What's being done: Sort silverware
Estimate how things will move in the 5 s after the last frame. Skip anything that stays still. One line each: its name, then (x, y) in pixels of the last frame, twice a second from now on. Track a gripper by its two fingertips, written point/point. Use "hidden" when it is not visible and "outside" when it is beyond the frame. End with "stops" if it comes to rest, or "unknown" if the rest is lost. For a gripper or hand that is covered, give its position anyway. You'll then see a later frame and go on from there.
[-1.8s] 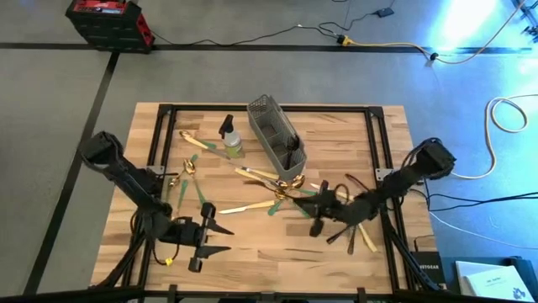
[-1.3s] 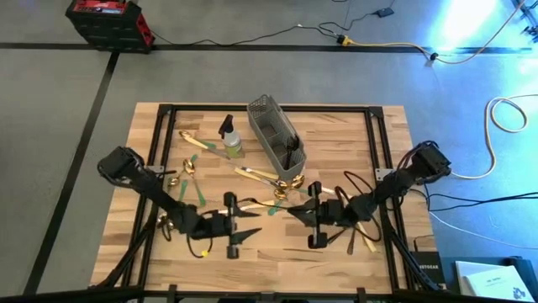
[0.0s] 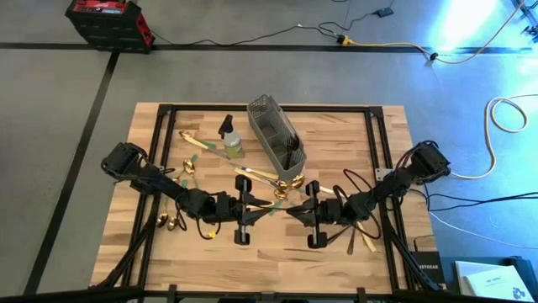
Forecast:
dark metal fork: (272, 208) (270, 207) (269, 202) (269, 202) (269, 202) (269, 202) (268, 201) (269, 201) (270, 201) (276, 194) (285, 172)
robot's left gripper: (271, 204)/(271, 207) (271, 205)/(271, 205) (274, 200)/(274, 200) (274, 201)/(274, 201) (274, 199)/(274, 199) (274, 198)/(274, 198) (273, 197)/(273, 197) (274, 198)/(274, 198) (274, 198)/(274, 198) (279, 194)/(279, 194) (289, 172)/(289, 172)
robot's right gripper: (287, 210)/(287, 210) (284, 211)/(284, 211) (280, 206)/(280, 206) (279, 209)/(279, 209) (279, 209)/(279, 209) (279, 210)/(279, 209) (278, 211)/(278, 211) (277, 214)/(277, 214) stops

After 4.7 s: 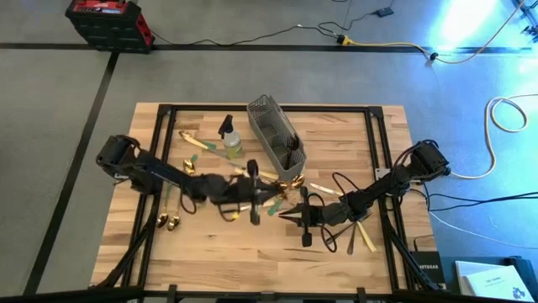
dark metal fork: (281, 189) (288, 161) (288, 150) (290, 147) (292, 148) (293, 149) (292, 151) stops
robot's left gripper: (284, 188)/(284, 188) (289, 163)/(289, 163) (284, 152)/(284, 152) (293, 150)/(293, 150) (295, 151)/(295, 151) (296, 152)/(296, 152) (296, 152)/(296, 155) (296, 145)/(296, 149) (295, 147)/(296, 152) (287, 146)/(287, 151) (269, 194)/(268, 199)
robot's right gripper: (279, 216)/(279, 215) (279, 216)/(279, 215) (279, 214)/(279, 214) (279, 213)/(279, 213) (279, 215)/(279, 215) (280, 221)/(280, 221) (280, 221)/(280, 221) (282, 229)/(282, 229) (280, 231)/(280, 230) (291, 214)/(291, 214) (330, 227)/(330, 227)

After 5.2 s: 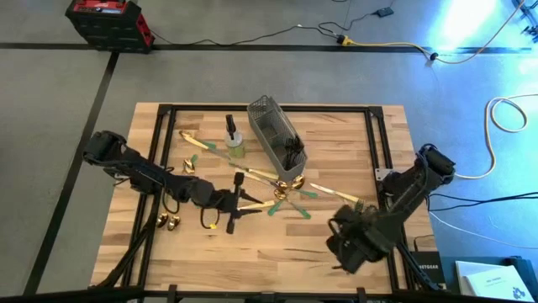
dark metal fork: (355, 227) (355, 227) (355, 227) (355, 227) (352, 226) (341, 220) (312, 197) (293, 169) (291, 155) (290, 147) (291, 150)
robot's left gripper: (263, 203)/(262, 209) (256, 218)/(255, 224) (246, 236)/(244, 242) (244, 237)/(242, 243) (244, 236)/(243, 242) (244, 235)/(243, 241) (241, 244)/(239, 250) (210, 283)/(204, 287) stops
robot's right gripper: (346, 227)/(346, 227) (342, 232)/(353, 227) (346, 236)/(354, 234) (349, 233)/(356, 231) (352, 232)/(352, 232) (349, 231)/(349, 231) (306, 202)/(306, 202) (290, 161)/(290, 161) (284, 145)/(284, 145) (290, 145)/(290, 145) (292, 147)/(294, 147)

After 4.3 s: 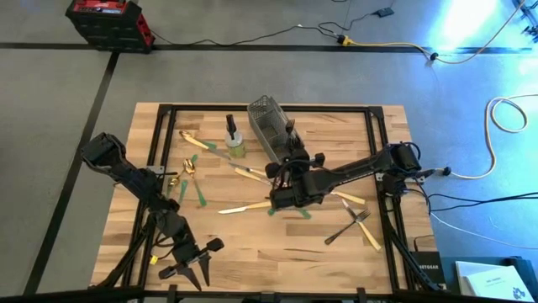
dark metal fork: (348, 226) (348, 226) (348, 226) (348, 226) hidden hidden hidden hidden hidden (321, 229) (315, 223)
knife with cream handle: (361, 226) (361, 226) (361, 226) (361, 226) (361, 226) (361, 226) (361, 226) (361, 226) (361, 226) (351, 230) (341, 232)
robot's right gripper: (288, 145)/(288, 145) (291, 147)/(292, 147) (291, 148)/(296, 148) (296, 155)/(302, 154) (324, 221)/(325, 215) (345, 233)/(343, 228) (348, 235)/(346, 231) (351, 227)/(348, 223) (350, 226)/(349, 224) (339, 228)/(339, 228) (311, 224)/(311, 224)

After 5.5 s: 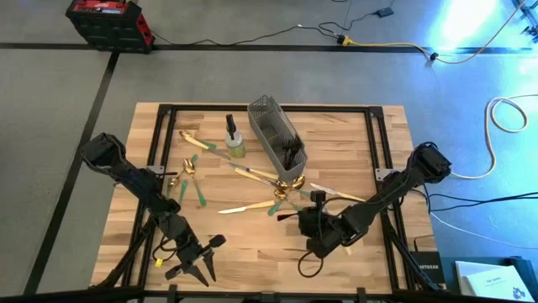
dark metal fork: (305, 213) (282, 196) (281, 168) (285, 155) (297, 143) (298, 130) (298, 133) (296, 141) (294, 145) hidden hidden
robot's left gripper: (215, 281)/(209, 285) (216, 281)/(210, 285) (216, 281)/(210, 285) (222, 274)/(217, 278) (241, 249)/(237, 254) (248, 232)/(244, 236) (250, 227)/(246, 232) stops
robot's right gripper: (298, 213)/(298, 213) (275, 203)/(275, 203) (273, 168)/(273, 168) (285, 151)/(285, 151) (300, 141)/(300, 141) (300, 128)/(300, 128) (298, 131)/(298, 131) (300, 131)/(296, 130) (296, 136)/(292, 135) (289, 114)/(290, 109) (293, 125)/(296, 121)

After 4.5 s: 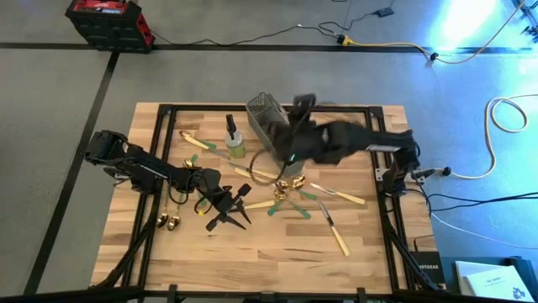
robot's left gripper: (250, 224)/(246, 228) (250, 224)/(247, 228) (250, 226)/(246, 230) (246, 234)/(241, 238) (240, 244)/(235, 248) stops
robot's right gripper: (289, 114)/(290, 109) (293, 125)/(296, 121) (293, 124)/(297, 121) (291, 124)/(294, 122) (291, 123)/(291, 123) (292, 123)/(292, 123) (288, 125)/(288, 125) (287, 128)/(287, 128) (278, 140)/(278, 140) (280, 143)/(280, 143) (282, 143)/(282, 143)

